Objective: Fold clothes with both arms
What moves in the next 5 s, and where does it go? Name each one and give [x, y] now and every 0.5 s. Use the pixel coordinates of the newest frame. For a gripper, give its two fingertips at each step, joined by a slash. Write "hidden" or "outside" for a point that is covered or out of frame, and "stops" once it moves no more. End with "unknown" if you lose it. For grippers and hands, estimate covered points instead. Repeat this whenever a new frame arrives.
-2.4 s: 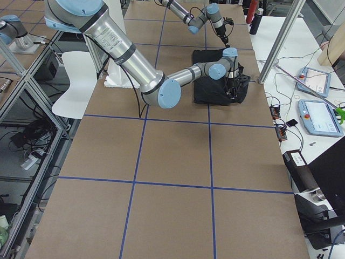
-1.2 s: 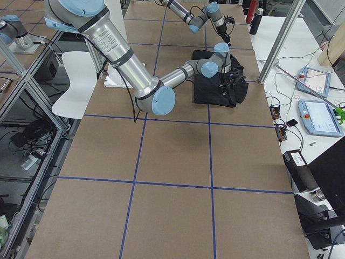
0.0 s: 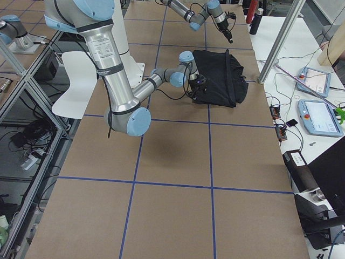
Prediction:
black t-shirt: [218, 78] [218, 78] [218, 78] [217, 78] [216, 79] [207, 83] [197, 87] [186, 89] stops
robot's left gripper: [230, 43]/[231, 44] [230, 43]/[231, 44] [230, 43]/[231, 44] [230, 43]/[231, 44] [230, 43]/[231, 44] [230, 43]/[231, 44] [226, 43]/[227, 43] [214, 40]/[216, 41] [199, 50]/[201, 52] [192, 55]/[194, 58] [189, 56]/[191, 59]
robot's right gripper: [204, 94]/[197, 101] [202, 97]/[195, 103] [201, 100]/[195, 104] [198, 100]/[198, 100] [195, 97]/[195, 97] [170, 93]/[170, 93] [145, 91]/[145, 91] [152, 85]/[147, 89] [176, 72]/[166, 80] [184, 72]/[174, 80] [184, 74]/[174, 81]

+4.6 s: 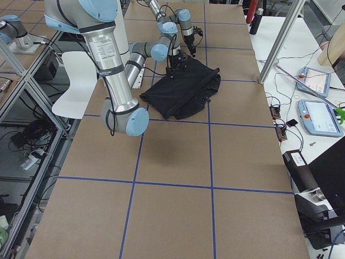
black t-shirt: [184, 90] [184, 90] [184, 90] [184, 90] [184, 90] [190, 86] [197, 81] [204, 77] stops
robot's left gripper: [191, 56]/[193, 58] [189, 56]/[191, 59] [188, 57]/[189, 59] [188, 58]/[189, 59] [188, 58]/[188, 58] [198, 51]/[198, 51] [222, 50]/[222, 50] [239, 55]/[239, 55] [241, 55]/[241, 55] [238, 47]/[240, 50] [231, 43]/[232, 45]
robot's right gripper: [184, 72]/[174, 80] [184, 74]/[174, 81] [184, 74]/[174, 81] [184, 74]/[174, 81] [184, 74]/[174, 82] [185, 74]/[175, 82] [189, 73]/[179, 81] [189, 72]/[180, 80] [190, 70]/[181, 79] [175, 72]/[169, 81] [165, 78]/[165, 83]

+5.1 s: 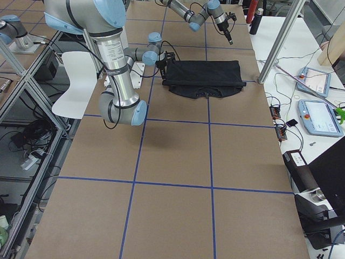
robot's right gripper: [164, 78]/[165, 81] [164, 79]/[166, 81] [165, 81]/[167, 83] [166, 81]/[166, 81] [165, 79]/[167, 82] [165, 80]/[167, 82] [167, 81]/[167, 81] [165, 86]/[165, 86] [158, 90]/[158, 90] [161, 86]/[161, 89] [165, 80]/[161, 87]

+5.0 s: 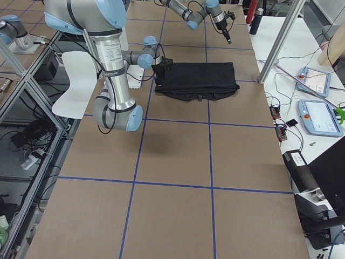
robot's left gripper: [228, 42]/[230, 44] [228, 42]/[230, 44] [229, 41]/[230, 44] [229, 41]/[230, 43] [229, 41]/[230, 43] [227, 40]/[229, 42] [210, 42]/[212, 42] [180, 54]/[183, 54] [164, 60]/[167, 61] [160, 61]/[162, 63] [159, 62]/[161, 63]
robot's right gripper: [165, 80]/[161, 87] [167, 83]/[160, 89] [169, 86]/[161, 92] [170, 88]/[162, 93] [167, 90]/[166, 91] [166, 87]/[166, 88] [166, 85]/[166, 86] stops

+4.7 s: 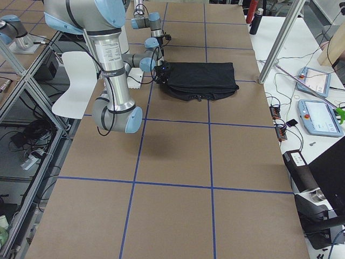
black t-shirt: [198, 80] [198, 80] [198, 80] [198, 80] [198, 80] [198, 80] [196, 79] [196, 78] [200, 77] [204, 76] [208, 76]
robot's left gripper: [159, 62]/[161, 63] [159, 62]/[161, 63] [159, 63]/[161, 64] [159, 63]/[160, 64] [160, 64]/[160, 64] [160, 61]/[160, 61] [158, 53]/[158, 53] [157, 45]/[157, 45] [181, 41]/[181, 41] [206, 42]/[206, 42] [223, 50]/[223, 50]
robot's right gripper: [167, 84]/[166, 85] [167, 84]/[166, 85] [167, 84]/[166, 85] [167, 84]/[166, 85] [167, 85]/[166, 85] [167, 84]/[166, 85] [166, 81]/[166, 81] [169, 73]/[168, 74] [189, 68]/[188, 68] [209, 73]/[208, 73] [225, 79]/[224, 80]

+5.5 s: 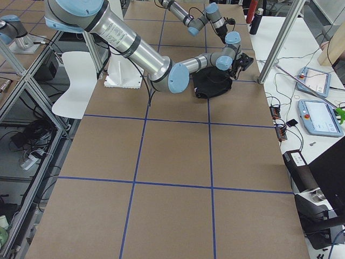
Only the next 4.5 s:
robot's left gripper: [229, 47]/[232, 48] [227, 41]/[230, 42] [222, 31]/[224, 33] [219, 24]/[220, 26] [217, 22]/[218, 25] [217, 22]/[218, 25] [216, 23]/[218, 25] [216, 23]/[217, 26] [216, 21]/[215, 25] [213, 11]/[210, 16]
robot's right gripper: [242, 69]/[234, 77] [231, 69]/[224, 78] [218, 69]/[216, 72] [213, 70]/[213, 70] [221, 74]/[221, 74] [231, 76]/[231, 76] [233, 72]/[233, 72] [233, 83]/[233, 83] [238, 106]/[238, 107] [233, 122]/[233, 134]

